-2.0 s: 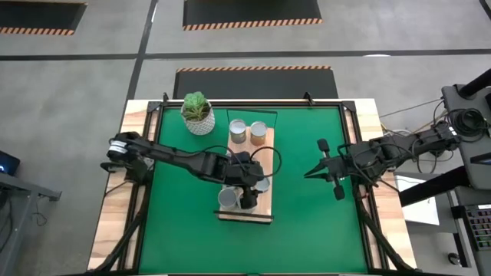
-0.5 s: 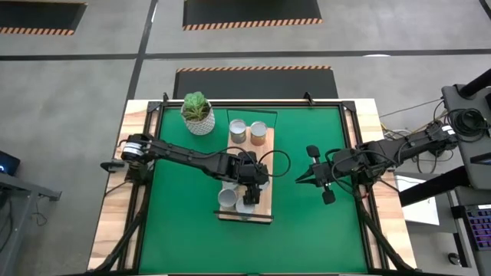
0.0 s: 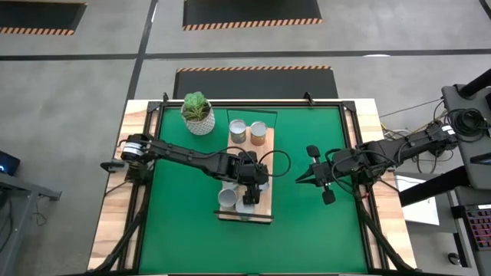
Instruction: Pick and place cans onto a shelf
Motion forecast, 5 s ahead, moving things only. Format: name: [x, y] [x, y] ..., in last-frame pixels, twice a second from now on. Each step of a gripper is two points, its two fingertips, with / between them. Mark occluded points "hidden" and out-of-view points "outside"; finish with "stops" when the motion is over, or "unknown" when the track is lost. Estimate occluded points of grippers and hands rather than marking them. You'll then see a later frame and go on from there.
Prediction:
small silver-lidded can: [262, 185] [261, 187] [259, 187] [257, 187] [254, 186] [251, 184] stops
robot's left gripper: [260, 172]/[261, 189] [265, 178]/[263, 195] [250, 193]/[247, 205] [244, 199]/[241, 210] [245, 194]/[242, 205] [244, 194]/[242, 205] [241, 195]/[239, 206] [224, 222]/[223, 234] [226, 235]/[226, 238] [236, 245]/[236, 245] [242, 234]/[242, 234]
robot's right gripper: [295, 182]/[295, 182] [291, 186]/[291, 186] [278, 195]/[278, 195] [271, 193]/[271, 193] [264, 186]/[264, 186] [259, 189]/[259, 189] [261, 184]/[261, 183] [265, 181]/[265, 181] [266, 174]/[266, 174] [270, 169]/[270, 168] [273, 169]/[273, 169]

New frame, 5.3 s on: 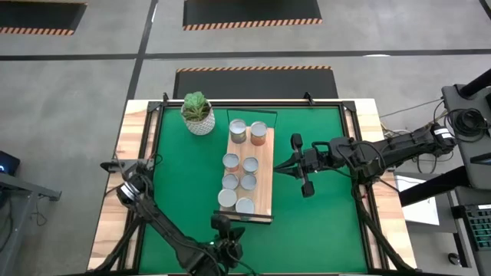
robot's left gripper: [245, 228]/[245, 228] [247, 219]/[247, 219] [248, 216]/[248, 216] [250, 218]/[250, 218] [238, 241]/[238, 241] [230, 228]/[230, 228] [222, 211]/[222, 211] [217, 186]/[217, 186] [215, 163]/[215, 163] [219, 162]/[219, 162] [221, 167]/[221, 167]
robot's right gripper: [273, 169]/[273, 169] [272, 170]/[272, 170] [272, 170]/[272, 170] [272, 171]/[272, 170] [272, 173]/[272, 173] [252, 193]/[252, 193] [250, 195]/[250, 195] [255, 176]/[255, 176] [256, 155]/[256, 155] [255, 152]/[255, 152] [257, 159]/[257, 159]

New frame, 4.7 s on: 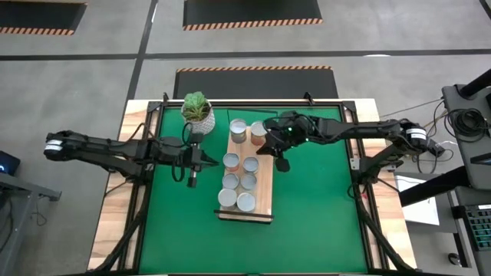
robot's left gripper: [219, 163]/[219, 163] [222, 167]/[222, 167] [217, 169]/[217, 169] [212, 172]/[212, 172] [211, 172]/[211, 172] [211, 171]/[211, 171] [212, 171]/[212, 171] [212, 171]/[212, 171] [214, 174]/[214, 174] [221, 175]/[221, 175] [228, 177]/[228, 177]
robot's right gripper: [256, 153]/[256, 153] [256, 165]/[256, 165] [248, 193]/[248, 193] [245, 196]/[245, 196] [248, 197]/[248, 197] [249, 195]/[249, 195] [248, 193]/[248, 193] [246, 193]/[246, 193] [242, 187]/[242, 187] [243, 181]/[243, 181] [246, 183]/[246, 182]

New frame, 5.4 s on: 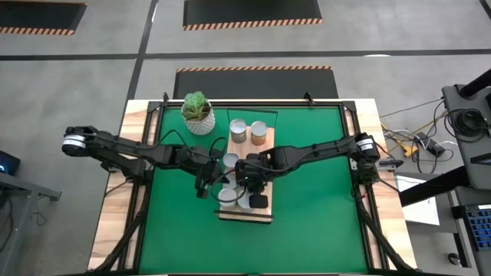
robot's left gripper: [229, 182]/[229, 182] [228, 185]/[228, 185] [227, 190]/[227, 190] [224, 186]/[224, 186] [205, 179]/[205, 179] [194, 173]/[194, 173] [191, 170]/[191, 170] [193, 165]/[193, 165] stops
robot's right gripper: [248, 188]/[248, 188] [247, 189]/[247, 189] [247, 189]/[247, 189] [247, 183]/[247, 183] [256, 173]/[256, 173] [282, 166]/[282, 166] [294, 166]/[294, 166] [307, 164]/[307, 163] [312, 158]/[312, 158] [311, 163]/[311, 163] [308, 167]/[308, 167]

